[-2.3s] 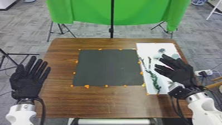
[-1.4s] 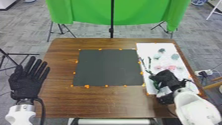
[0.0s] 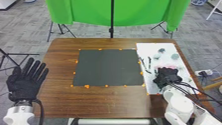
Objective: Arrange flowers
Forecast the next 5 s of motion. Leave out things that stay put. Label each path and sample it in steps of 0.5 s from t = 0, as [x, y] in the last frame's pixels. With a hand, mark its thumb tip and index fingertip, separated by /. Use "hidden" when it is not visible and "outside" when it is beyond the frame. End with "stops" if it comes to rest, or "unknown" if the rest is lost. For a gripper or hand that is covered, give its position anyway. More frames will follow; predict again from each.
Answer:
green leafy sprig: hidden hidden [151, 67] [114, 56] [100, 64] [98, 70] [97, 75] [93, 77] [91, 78] stops
left hand: [17, 67]/[32, 59] [13, 69]/[28, 60] [8, 70]/[24, 61] [13, 67]/[28, 59] [20, 65]/[34, 57] [19, 66]/[33, 58] [18, 67]/[32, 60] [22, 66]/[36, 59] [23, 66]/[36, 59] [18, 67]/[32, 59] [15, 68]/[29, 60]
right hand: [158, 84]/[154, 81] [155, 78]/[151, 74] [151, 72]/[147, 68] [116, 61]/[112, 58] [101, 68]/[98, 63] [101, 72]/[98, 67] [102, 75]/[98, 70] [96, 78]/[92, 72] [98, 76]/[93, 69] [143, 69]/[135, 62] [185, 72]/[176, 67]

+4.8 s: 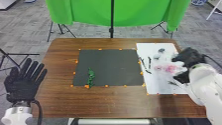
thin branched stem with tufts: [181, 84] [181, 84] [179, 83] [170, 76] [148, 63] [130, 68] [112, 73] [105, 76] stops
left hand: [15, 68]/[29, 59] [15, 69]/[30, 60] [16, 70]/[30, 61] [17, 70]/[31, 61] [20, 69]/[34, 60] [24, 68]/[38, 60] [29, 67]/[42, 60] [30, 67]/[43, 60] [29, 68]/[42, 61] [27, 69]/[41, 62] [29, 68]/[43, 61]
right hand: [182, 66]/[172, 60] [188, 81]/[180, 78] [186, 87]/[181, 85] [179, 81]/[175, 78] [155, 69]/[151, 65] [136, 73]/[132, 69] [116, 77]/[113, 73] [111, 75]/[107, 71] [116, 69]/[110, 64] [112, 75]/[102, 73] [108, 83]/[99, 83]

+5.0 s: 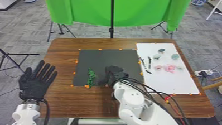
thin branched stem with tufts: [105, 77] [106, 76] [101, 72] [102, 74] [104, 75] stops
right hand: [108, 83]/[99, 83] [110, 82]/[107, 80] [110, 77]/[104, 74] [109, 78]/[104, 75] [111, 78]/[105, 73] [111, 80]/[105, 75] [114, 77]/[105, 74] [139, 65]/[130, 61] [146, 63]/[140, 59] [149, 63]/[146, 60] [148, 66]/[145, 62]

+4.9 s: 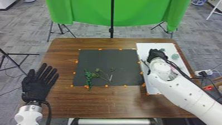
long dark green stem: [146, 65] [132, 76] [118, 79] [117, 79] [118, 79] [118, 79] [118, 79] [118, 79] [118, 79] hidden hidden
small pink flower: hidden hidden [159, 69] [159, 69] [159, 69] [159, 69] hidden hidden [157, 66] [144, 65] [123, 65]
left hand: [32, 70]/[45, 64] [33, 70]/[46, 64] [33, 71]/[46, 65] [32, 71]/[45, 65] [30, 71]/[43, 65] [28, 69]/[41, 63] [28, 71]/[41, 65] [28, 73]/[41, 66] stops
right hand: [150, 64]/[147, 61] [138, 72]/[136, 68] [126, 76]/[122, 71] [126, 75]/[121, 70] [138, 70]/[135, 65] [155, 64]/[156, 56] [156, 67]/[156, 61] [157, 69]/[155, 65] [156, 67]/[155, 59] [144, 66]/[143, 57] [124, 65]/[122, 58]

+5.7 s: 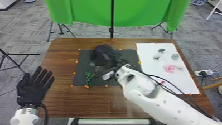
small pink flower: [92, 64] [73, 77] [79, 80] [82, 78] [82, 78] stops
left hand: [27, 74]/[40, 67] [30, 72]/[43, 66] [30, 73]/[42, 68] [31, 72]/[43, 68] [30, 73]/[42, 68] [29, 74]/[41, 69] [28, 75]/[40, 70] [29, 75]/[41, 71] [30, 75]/[42, 71] [33, 75]/[45, 70] [34, 75]/[47, 70]
right hand: [96, 64]/[93, 58] [75, 76]/[70, 72] [80, 79]/[75, 74] [82, 77]/[77, 73] [94, 77]/[90, 74] [106, 78]/[103, 75] [114, 76]/[111, 72] [115, 75]/[109, 71] [112, 80]/[104, 77] [110, 83]/[102, 81] [109, 85]/[101, 84]

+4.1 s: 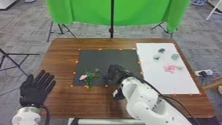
large pink flower: [170, 68] [170, 68] [170, 68] [170, 68] [169, 69] [169, 69] [155, 68] [119, 65] [89, 64] [83, 68] [84, 70]
left hand: [31, 75]/[43, 71] [33, 75]/[45, 70] [35, 75]/[47, 70] [34, 75]/[46, 71] [33, 76]/[45, 71] [32, 76]/[44, 71] [32, 75]/[44, 70] [36, 73]/[47, 69] [39, 71]/[50, 67] [41, 68]/[52, 64] [40, 68]/[52, 64]
right hand: [111, 81]/[104, 78] [110, 83]/[102, 82] [109, 84]/[101, 84] [123, 76]/[114, 73] [147, 65]/[138, 62] [161, 69]/[156, 66] [156, 69]/[153, 66] [122, 65]/[118, 61] [93, 62]/[88, 58] [87, 66]/[82, 62] [89, 68]/[85, 63]

